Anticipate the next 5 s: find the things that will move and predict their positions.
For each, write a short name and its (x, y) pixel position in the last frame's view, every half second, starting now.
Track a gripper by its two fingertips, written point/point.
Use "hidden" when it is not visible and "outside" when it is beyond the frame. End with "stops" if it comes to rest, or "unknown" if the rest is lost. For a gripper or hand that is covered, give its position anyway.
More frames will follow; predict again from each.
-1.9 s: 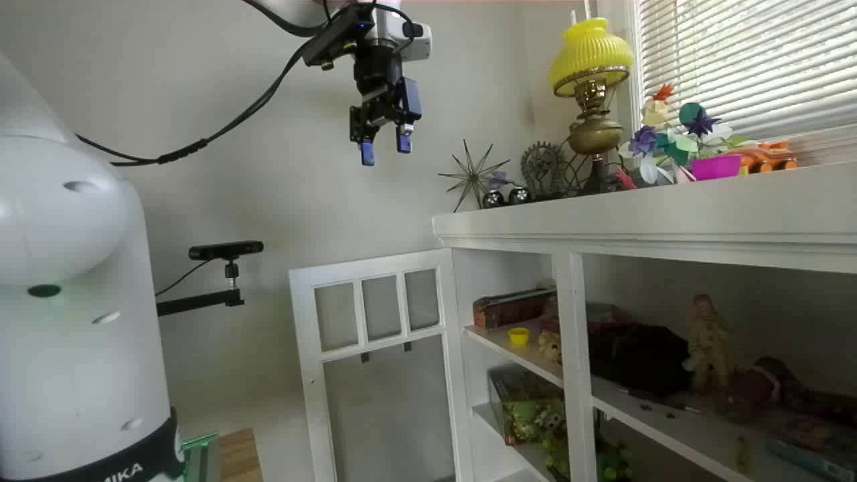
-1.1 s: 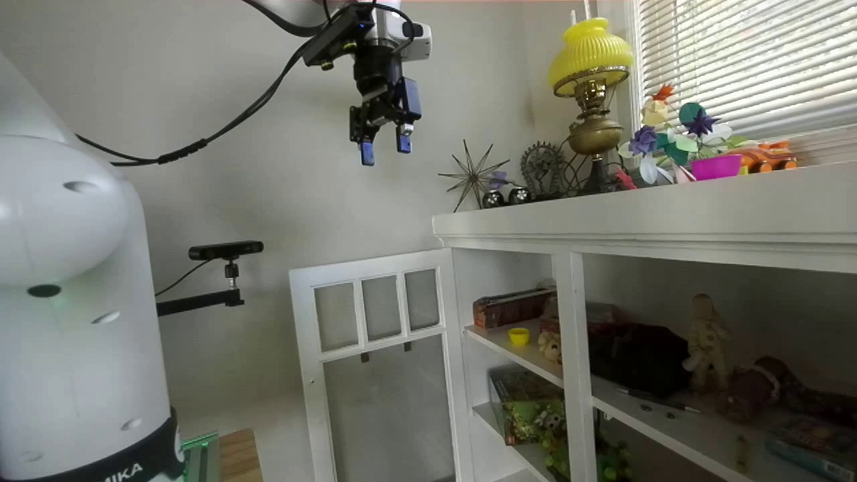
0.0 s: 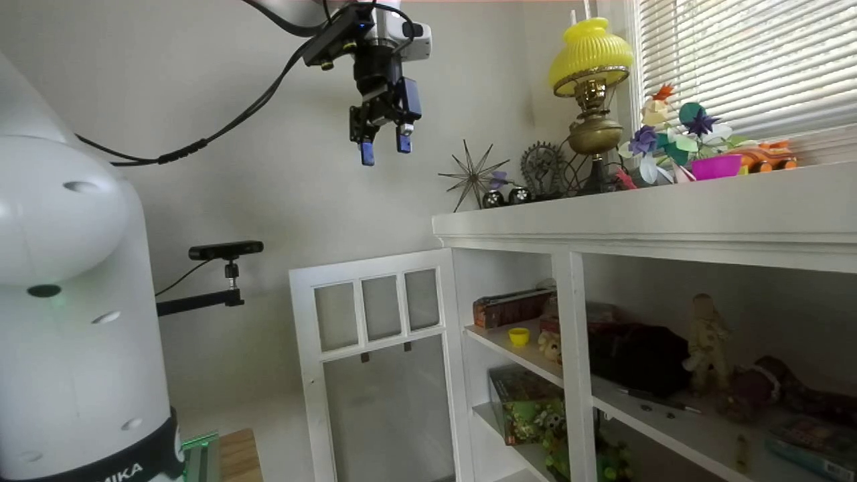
gripper: (405, 151)/(372, 164) (430, 184)/(398, 194) (453, 261)/(424, 261) (497, 289)/(466, 285) (510, 293)/(477, 288) (547, 344)/(508, 333) (619, 361)/(571, 347) (644, 359)/(594, 345) (614, 357)/(569, 341) (634, 372)/(584, 355) (647, 387)/(595, 370)

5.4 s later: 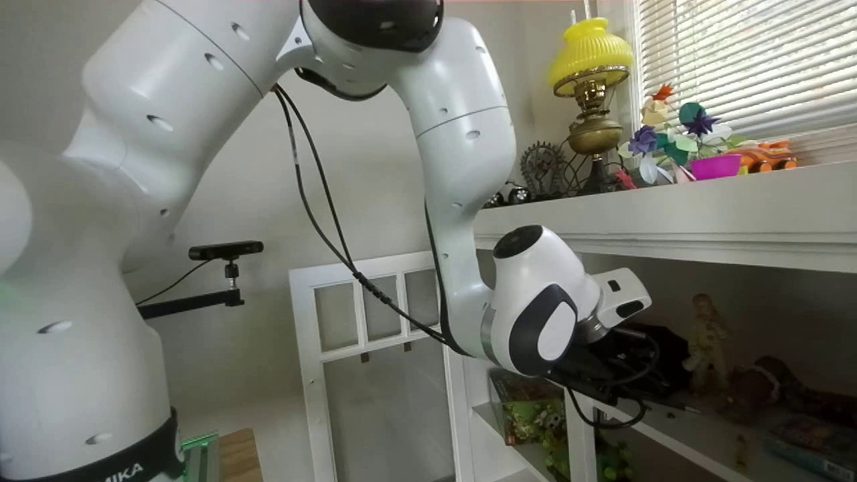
gripper: (662, 385)/(609, 369) (668, 398)/(616, 380) (669, 403)/(619, 385) (676, 412)/(629, 394) (675, 414)/(639, 400) (677, 415)/(642, 401) (673, 410)/(643, 398) (669, 409)/(645, 399) (666, 409)/(650, 402) (664, 408)/(652, 403) (669, 405)/(657, 401)

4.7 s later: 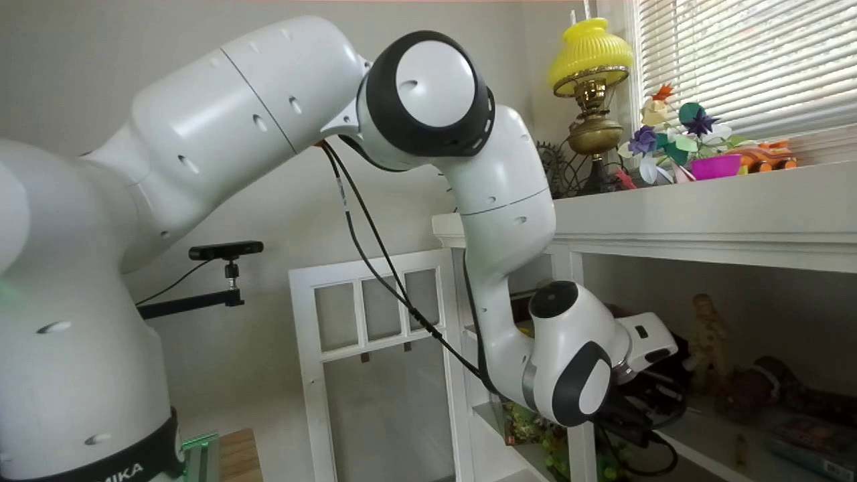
small dark coin-like piece: hidden hidden hidden hidden hidden hidden hidden hidden (605, 115) (644, 110) (683, 107)
gripper: (664, 407)/(653, 403) (674, 395)/(663, 392) (651, 367)/(640, 364) (621, 375)/(610, 372) (585, 325)/(575, 324) (539, 291)/(530, 291) (554, 255)/(543, 256) (561, 204)/(549, 205) (594, 134)/(582, 137) (652, 103)/(637, 107) (699, 115)/(683, 119)

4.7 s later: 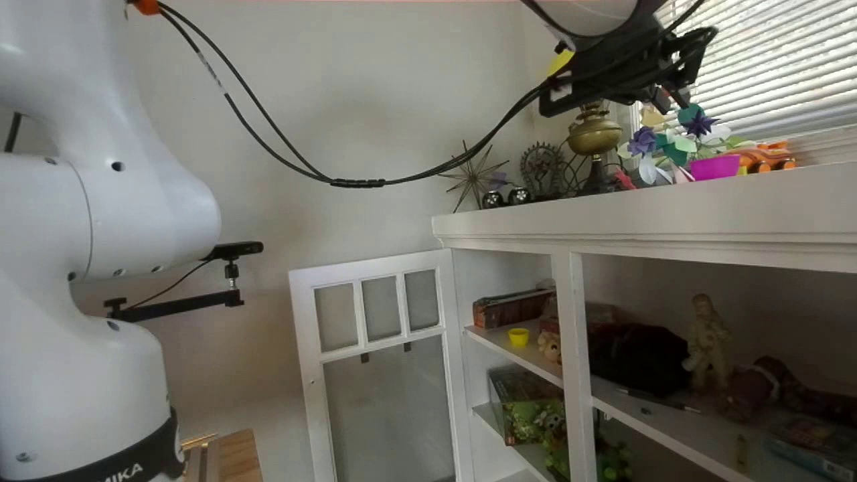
small dark coin-like piece: (675, 106) (689, 107) (704, 109) (714, 110) hidden hidden hidden hidden hidden hidden hidden
gripper: (682, 107)/(667, 111) (705, 112)/(688, 117) (717, 96)/(700, 102) (717, 119)/(701, 122) (716, 139)/(701, 142) (721, 147)/(706, 149) (731, 143)/(699, 148) (738, 135)/(671, 146) (700, 89)/(633, 106) (653, 59)/(588, 79) (606, 53)/(543, 77)

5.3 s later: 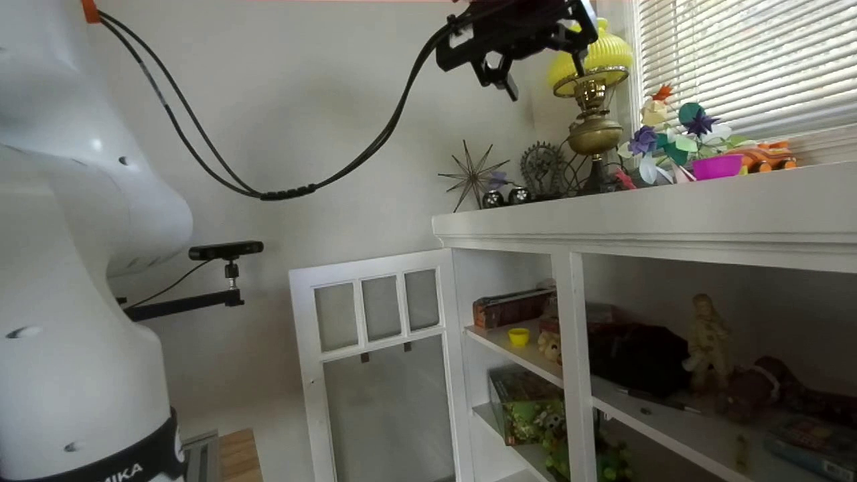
gripper: (578, 76)/(518, 98) (550, 111)/(490, 130) (574, 142)/(515, 163) (581, 173)/(524, 192) (595, 189)/(537, 206) (594, 200)/(535, 213) (592, 215)/(536, 221) (590, 272)/(535, 269) (596, 327)/(541, 318) (585, 376)/(534, 360) (622, 384)/(568, 368)

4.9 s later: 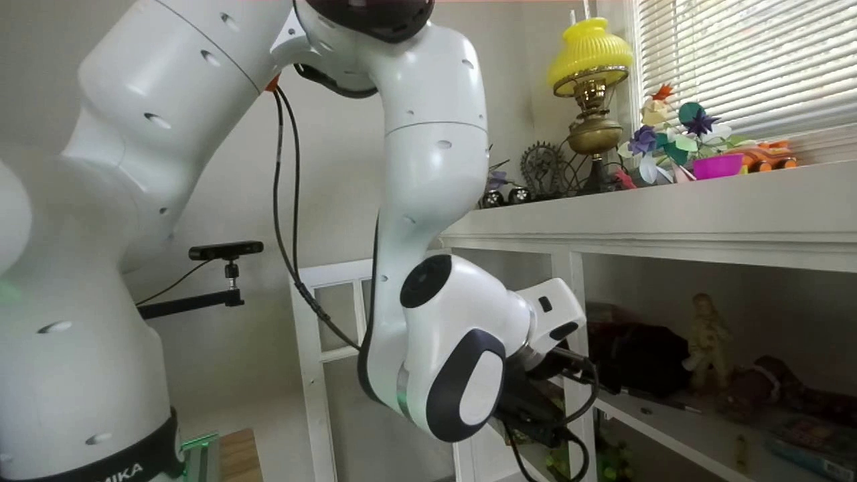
gripper: (608, 385)/(555, 368) (643, 390)/(588, 373) (651, 391)/(597, 374) (646, 395)/(592, 377) (645, 406)/(592, 388) (656, 408)/(606, 391) (653, 408)/(625, 398) (658, 408)/(627, 397) (660, 409)/(630, 399) (654, 407)/(625, 399) (654, 413)/(629, 405)

